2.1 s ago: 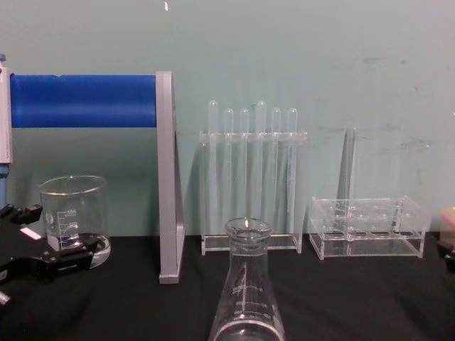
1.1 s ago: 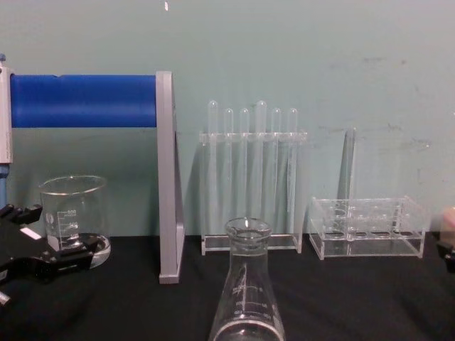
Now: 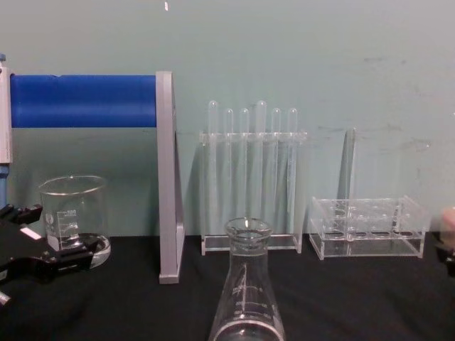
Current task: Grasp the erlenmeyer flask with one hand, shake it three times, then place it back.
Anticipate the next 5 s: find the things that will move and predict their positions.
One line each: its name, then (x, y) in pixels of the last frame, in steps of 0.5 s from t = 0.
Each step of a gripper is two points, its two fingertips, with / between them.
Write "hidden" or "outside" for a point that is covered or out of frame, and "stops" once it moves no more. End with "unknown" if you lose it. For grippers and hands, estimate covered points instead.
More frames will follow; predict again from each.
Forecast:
glass erlenmeyer flask: (247, 298) (247, 298) (247, 298) (247, 298) (247, 298) (247, 298) (247, 298) (248, 298) (251, 296) (252, 296) (263, 277)
robot's right gripper: (442, 248)/outside (412, 259)/outside (349, 285)/(397, 253) (288, 293)/(338, 259) (247, 282)/(298, 249) (219, 273)/(272, 242) (211, 262)/(263, 233) (212, 261)/(262, 234) (224, 255)/(251, 240) (226, 254)/(250, 241) (237, 232)/(261, 220)

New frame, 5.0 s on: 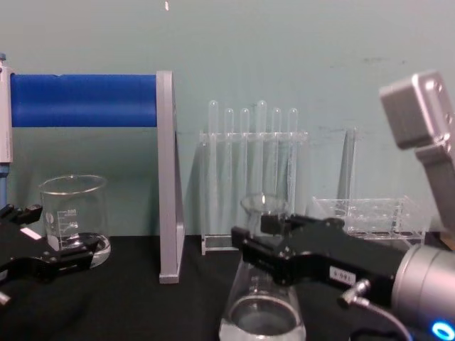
glass erlenmeyer flask: (263, 277) (281, 233) (291, 224) (277, 233) (219, 252) (202, 261) (245, 245) (314, 222) (383, 199) (336, 208) (271, 226)
robot's right gripper: (237, 232)/(261, 220) (257, 176)/(282, 166) (269, 171)/(293, 161) (257, 179)/(281, 169) (195, 192)/(222, 180) (156, 207)/(186, 193) (223, 183)/(249, 173) (319, 159)/(343, 151) (365, 153)/(390, 146) (319, 161)/(343, 154) (249, 169)/(275, 160)

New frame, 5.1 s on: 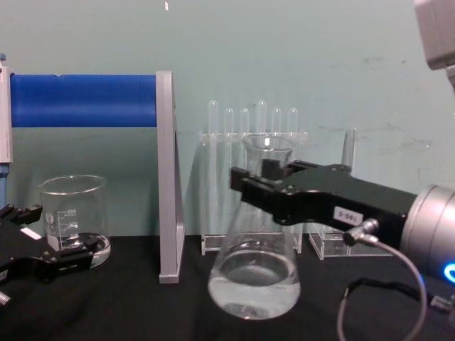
glass erlenmeyer flask: (257, 229) (275, 224) (292, 219) (316, 212) (359, 200) (362, 204) (309, 220) (256, 236) (247, 241) (250, 242) (329, 215)
robot's right gripper: (235, 173)/(261, 164) (189, 188)/(217, 177) (224, 178)/(250, 168) (298, 161)/(323, 153) (346, 152)/(370, 145) (346, 156)/(371, 149) (278, 167)/(303, 159) (229, 178)/(255, 169) (195, 196)/(223, 183) (223, 186)/(250, 175) (313, 165)/(338, 156)

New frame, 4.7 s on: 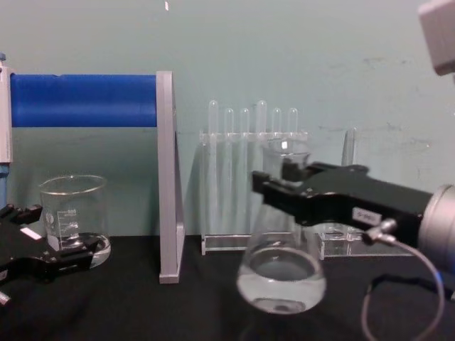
glass erlenmeyer flask: (282, 228) (360, 207) (390, 202) (341, 210) (287, 226) (257, 236) (255, 244) (259, 253) (263, 261) (261, 273) (259, 284)
robot's right gripper: (259, 175)/(284, 165) (341, 159)/(366, 151) (370, 157)/(395, 150) (322, 162)/(347, 154) (263, 174)/(289, 164) (229, 181)/(255, 170) (227, 186)/(253, 175) (236, 188)/(262, 178) (237, 208)/(263, 197) (236, 225)/(262, 213) (233, 237)/(258, 226)

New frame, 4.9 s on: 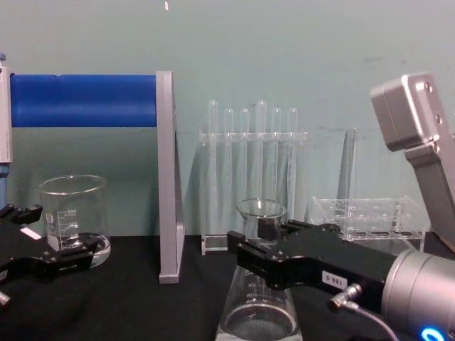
glass erlenmeyer flask: (259, 282) (259, 290) (259, 298) stops
robot's right gripper: (234, 235)/(259, 224) (233, 245)/(257, 233) (232, 254)/(257, 241) (232, 255)/(257, 243) (226, 260)/(263, 242) (218, 264)/(272, 237) (224, 267)/(278, 240) (272, 292)/(323, 258) (330, 284)/(381, 253) (372, 235)/(428, 214) (393, 220)/(450, 198)

